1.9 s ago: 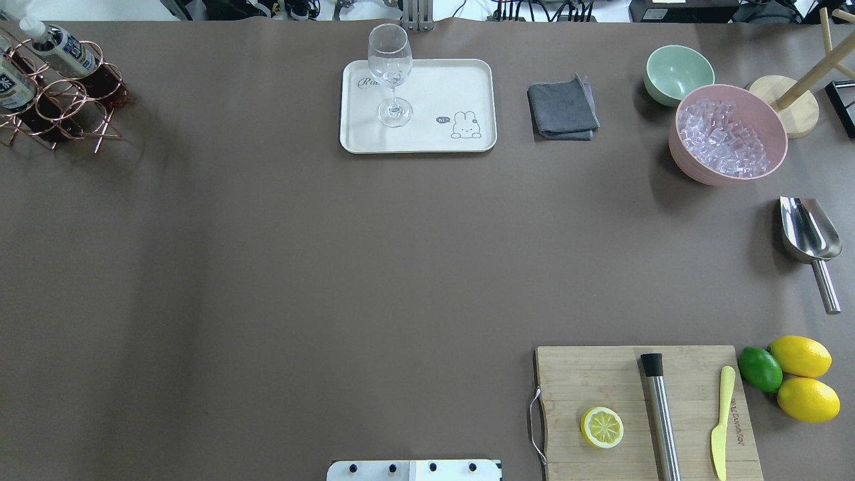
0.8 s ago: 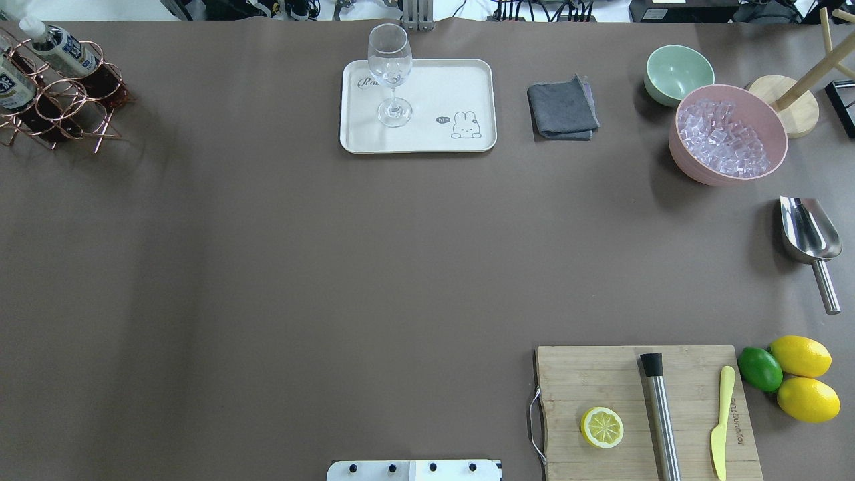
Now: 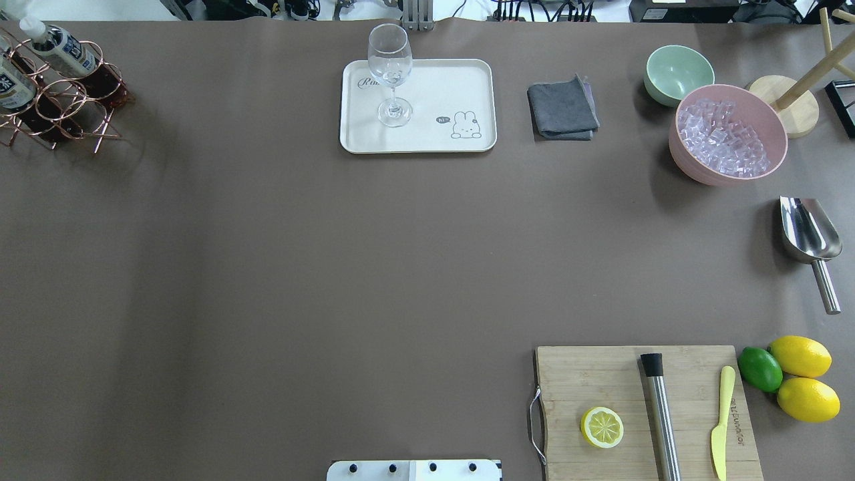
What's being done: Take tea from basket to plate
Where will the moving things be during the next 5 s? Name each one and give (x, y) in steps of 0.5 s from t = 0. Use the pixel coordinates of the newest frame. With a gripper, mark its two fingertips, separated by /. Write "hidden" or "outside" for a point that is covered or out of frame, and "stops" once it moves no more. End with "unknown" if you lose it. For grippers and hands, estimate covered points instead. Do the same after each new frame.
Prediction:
copper wire basket: (56, 96) (56, 96) (56, 96) (56, 96) (56, 96) (56, 96) (56, 96) (68, 104) (82, 113) (95, 122) (240, 166)
tea bottle with white cap: (77, 64) (77, 64) (77, 64) (77, 64) (77, 64) (77, 64) (77, 64) (102, 71) (128, 79) (155, 87) (300, 135)
tea bottle with white cap: (24, 98) (24, 98) (24, 98) (24, 98) (24, 98) (24, 98) (24, 98) (41, 107) (60, 116) (78, 126) (232, 178)
tea bottle with white cap: (3, 56) (3, 56) (3, 56) (3, 56) (3, 56) (3, 56) (3, 56) (15, 61) (28, 65) (41, 70) (189, 125)
robot's left gripper: outside outside outside outside outside outside outside outside outside outside (182, 79)/(185, 62)
robot's right gripper: outside outside outside (771, 151)/(800, 134) (724, 150)/(745, 123) (716, 144)/(733, 108) (689, 146)/(702, 105) (595, 171)/(608, 134) (527, 197)/(534, 144) (530, 195)/(534, 138) (536, 200)/(537, 141)

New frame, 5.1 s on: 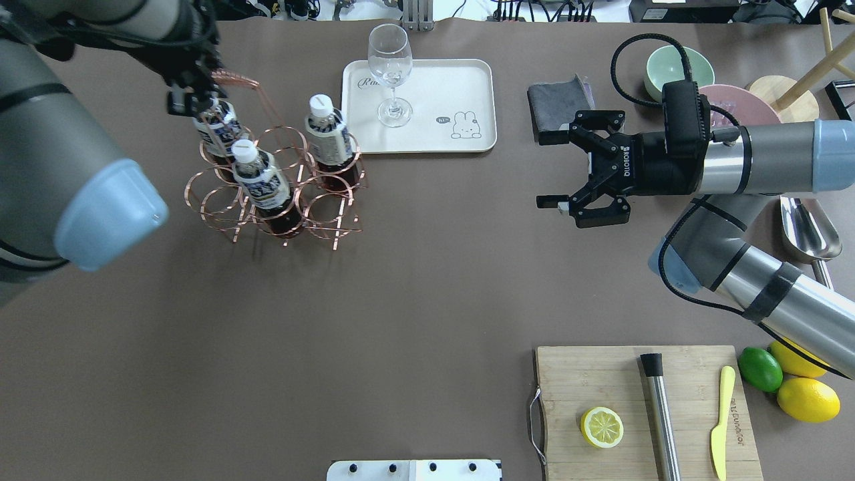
copper wire basket: (272, 176) (362, 230) (382, 249) (381, 260) (382, 252) (384, 248) (384, 252) stops
tea bottle with white cap: (333, 146) (420, 196) (439, 212) (437, 222) (437, 214) (438, 210) (439, 214) (436, 219) (435, 222) (434, 223) (435, 210)
tea bottle with white cap: (267, 190) (357, 245) (379, 265) (378, 276) (379, 268) (381, 264) (381, 269) stops
tea bottle with white cap: (223, 138) (307, 195) (321, 217) (321, 226) (320, 218) (321, 217) (323, 222) stops
robot's left gripper: (223, 95)/(225, 78) (331, 159)/(332, 142) (359, 184)/(359, 166) stops
robot's right gripper: (537, 199)/(538, 140) (539, 197)/(540, 139) (544, 197)/(545, 138) (522, 192)/(524, 135) (510, 186)/(513, 130) (499, 201)/(502, 146) (470, 225)/(475, 170) (443, 218)/(451, 165) (425, 214)/(435, 162) (412, 205)/(416, 182) (414, 190)/(418, 170)

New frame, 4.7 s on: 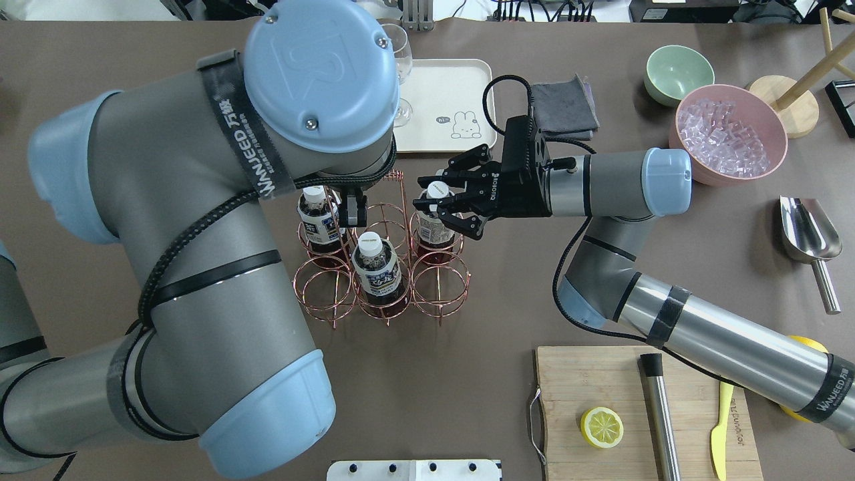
copper wire basket: (381, 257) (384, 255) (385, 255) (350, 234) (283, 193) (217, 152) (125, 115) (77, 85) (54, 88) (48, 91) (48, 91)
tea bottle with white cap: (434, 223) (435, 203) (449, 135) (463, 84) (477, 54) (491, 23) (474, 47) (461, 70) (458, 79) stops
tea bottle with white cap: (379, 275) (383, 273) (383, 273) (346, 250) (274, 207) (202, 164) (101, 118) (49, 89) (24, 101) (17, 106) (17, 106)
tea bottle with white cap: (321, 227) (323, 228) (323, 228) (291, 204) (229, 156) (167, 108) (73, 65) (26, 41) hidden hidden hidden
robot's left gripper: (356, 187)/(356, 170) (357, 188)/(357, 171) (358, 189)/(359, 172) (338, 166)/(338, 148) (245, 136)/(247, 118) (126, 74)/(130, 57) outside outside outside outside outside
robot's right gripper: (412, 203)/(416, 183) (414, 177)/(419, 156) (427, 101)/(433, 80) (464, 1)/outside outside outside outside (445, 25)/(460, 17) (442, 36)/(457, 27) (442, 38)/(458, 29) (436, 30)/(476, 7)

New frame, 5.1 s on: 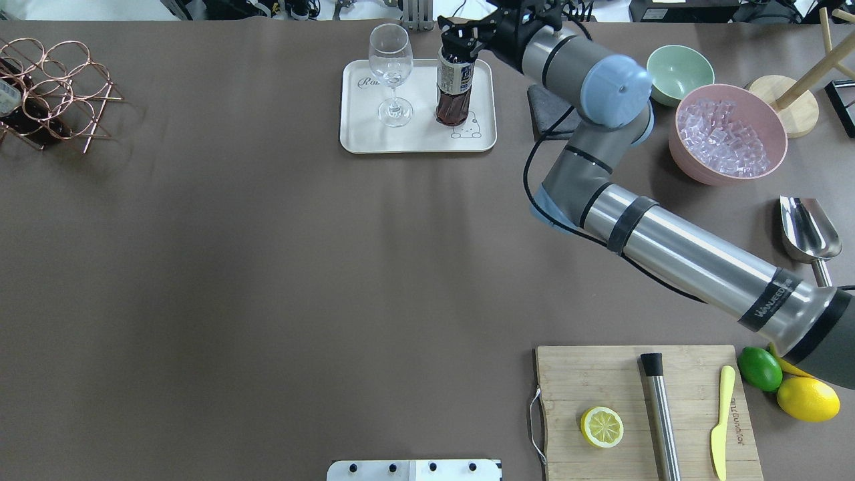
robot's right gripper: (438, 19)/outside outside (527, 58)/(556, 39) (580, 122)/(611, 118) (653, 166)/(689, 178) (750, 213)/(790, 228) outside outside stops

